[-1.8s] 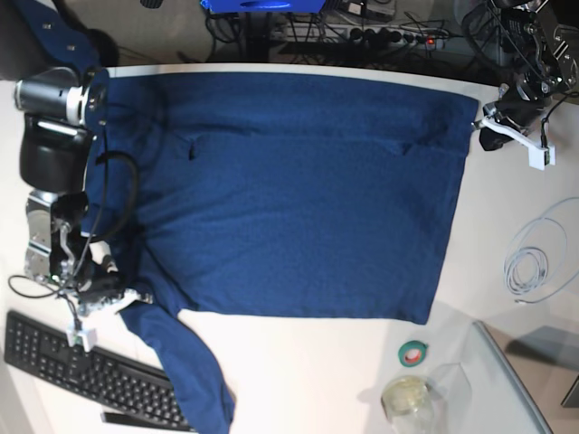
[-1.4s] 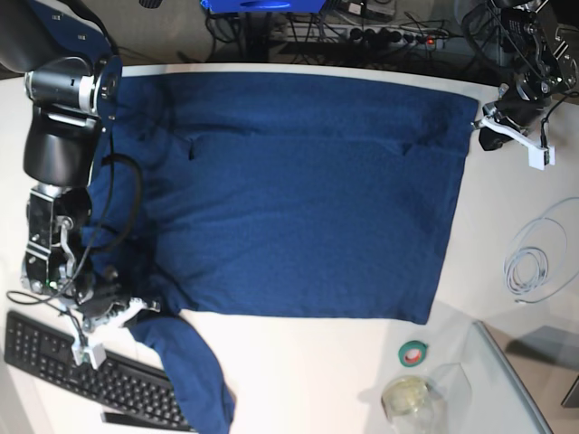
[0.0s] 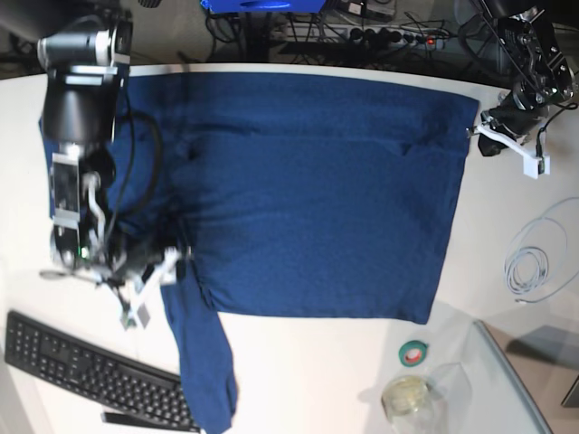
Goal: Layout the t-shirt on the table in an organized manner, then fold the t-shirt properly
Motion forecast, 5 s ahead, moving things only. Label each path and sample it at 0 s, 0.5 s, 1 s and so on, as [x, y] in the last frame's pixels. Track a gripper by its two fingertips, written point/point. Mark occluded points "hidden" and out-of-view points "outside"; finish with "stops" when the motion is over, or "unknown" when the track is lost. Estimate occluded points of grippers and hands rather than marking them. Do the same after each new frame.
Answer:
robot's left gripper: [483, 151]/[483, 151] [484, 150]/[484, 150] [483, 148]/[483, 148] [483, 150]/[483, 150] [483, 151]/[483, 151] [485, 149]/[485, 149] [504, 142]/[504, 142] [504, 143]/[504, 143] [504, 143]/[504, 143] [504, 143]/[503, 143] [505, 149]/[505, 149]
robot's right gripper: [180, 278]/[154, 279] [175, 318]/[153, 311] [154, 307]/[154, 307] [164, 345]/[163, 345] [265, 280]/[265, 280] [251, 311]/[226, 313] [253, 288]/[231, 287] [253, 294]/[231, 291] [255, 287]/[233, 284] [254, 283]/[253, 283] [288, 304]/[287, 304]

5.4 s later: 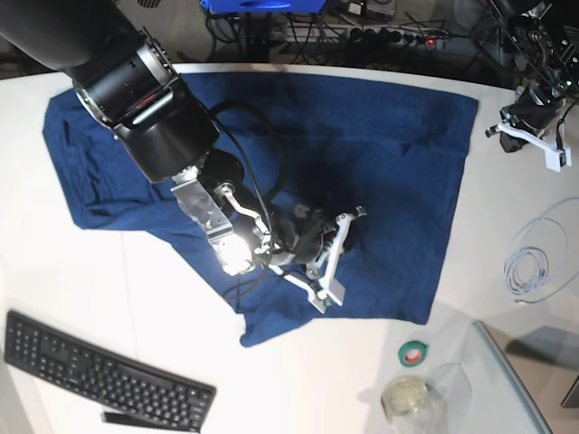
robot's left gripper: [505, 148]/[505, 148] [506, 144]/[506, 144] [499, 154]/[498, 154] [418, 158]/[418, 158] [407, 142]/[407, 142] [407, 136]/[407, 136] [405, 132]/[405, 132] [424, 134]/[424, 134] [431, 133]/[431, 133] [445, 141]/[444, 141] [438, 136]/[438, 136]
robot's right gripper: [348, 252]/[346, 253] [248, 327]/[221, 321] [262, 311]/[232, 305] [141, 292]/[109, 289] [121, 225]/[97, 248] [154, 210]/[134, 233] [121, 243]/[120, 243] [87, 266]/[86, 267] [70, 277]/[70, 277] [47, 256]/[23, 259] [66, 179]/[65, 179]

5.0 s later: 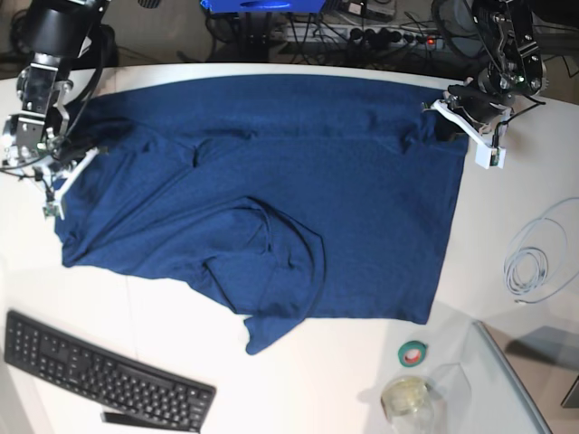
robot's left gripper: [438, 136]/[438, 136] [437, 133]/[437, 133] [447, 155]/[446, 155] [521, 153]/[520, 153] [525, 137]/[525, 137] [525, 139]/[525, 139] [520, 134]/[519, 134] stops
robot's right gripper: [66, 179]/[65, 179] [46, 154]/[45, 154] [33, 201]/[33, 201] [262, 249]/[234, 266] [284, 253]/[256, 264] [270, 252]/[269, 252] [313, 245]/[312, 246] [298, 199]/[289, 206] [283, 278]/[256, 283] [290, 258]/[264, 266] [279, 254]/[278, 254]

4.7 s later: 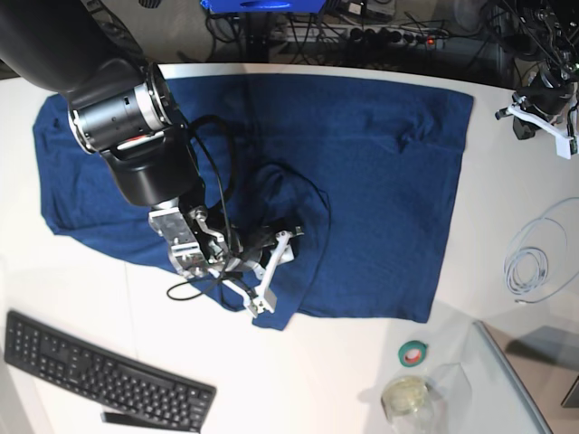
robot's left gripper: [518, 135]/[518, 135] [519, 136]/[518, 136] [519, 137]/[519, 137] [519, 137]/[519, 137] [519, 137]/[519, 137] [477, 144]/[477, 144] [452, 141]/[451, 141] [451, 141]/[451, 141] [467, 154]/[466, 154] [455, 136]/[455, 136] [460, 134]/[460, 134]
robot's right gripper: [292, 255]/[266, 264] [285, 253]/[274, 257] [291, 260]/[279, 264] [282, 269]/[282, 269] [353, 228]/[353, 228] [194, 293]/[169, 303] [86, 251]/[85, 251] [63, 250]/[63, 250] [38, 249]/[37, 249] [57, 179]/[56, 179] [57, 170]/[56, 170]

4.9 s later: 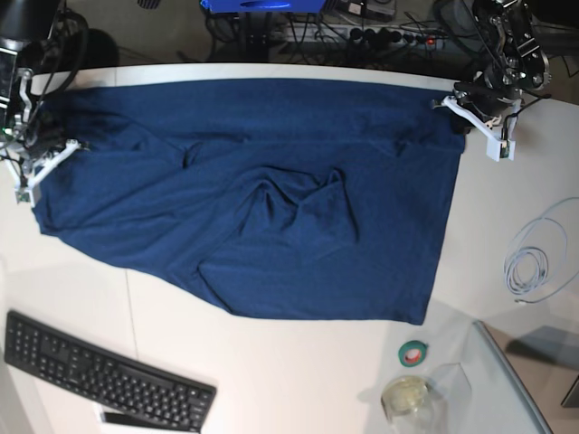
robot's left gripper: [455, 129]/[455, 129] [478, 210]/[478, 210] [453, 246]/[453, 246] [458, 261]/[431, 263] [445, 245]/[443, 245] [462, 240]/[462, 240] [461, 207]/[461, 207] [468, 188]/[468, 188] [468, 267]/[420, 265] [470, 273]/[424, 281] [451, 270]/[425, 273]
robot's right gripper: [58, 167]/[57, 167] [45, 256]/[44, 256] [103, 284]/[75, 283] [102, 287]/[75, 286] [102, 280]/[75, 279] [103, 276]/[76, 275] [103, 276]/[76, 275] [103, 276]/[76, 275] [111, 276]/[84, 275] [123, 263]/[97, 265] [102, 281]/[75, 280]

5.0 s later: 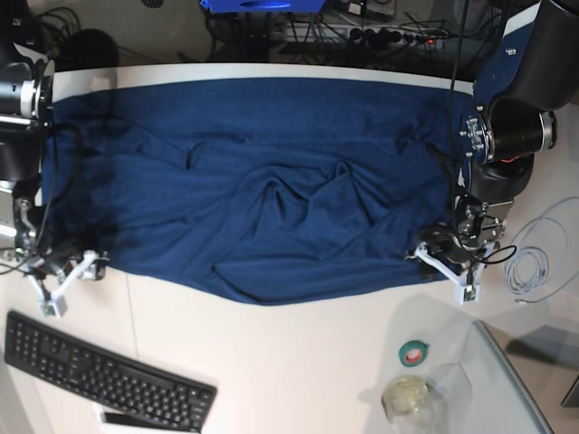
dark blue t-shirt: [263, 185] [262, 189] [261, 191] [261, 191] [260, 196] [257, 208] [257, 211] [257, 212] [257, 212] [257, 212] [258, 201]
robot's left gripper: [451, 270]/[425, 273] [427, 288]/[425, 288] [418, 287]/[416, 288] [419, 288]/[416, 288] [421, 305]/[419, 306] [411, 331]/[408, 331] [411, 324]/[408, 324] [429, 331]/[412, 332] [446, 284]/[426, 289] [427, 193]/[427, 193] [426, 150]/[426, 150]
robot's right gripper: [102, 281]/[75, 280] [117, 290]/[91, 297] [140, 287]/[113, 292] [134, 274]/[113, 277] [114, 290]/[114, 290] [105, 285]/[94, 286] [167, 234]/[143, 248] [199, 170]/[175, 185] [152, 181]/[127, 192] [137, 163]/[132, 164] [134, 147]/[129, 148]

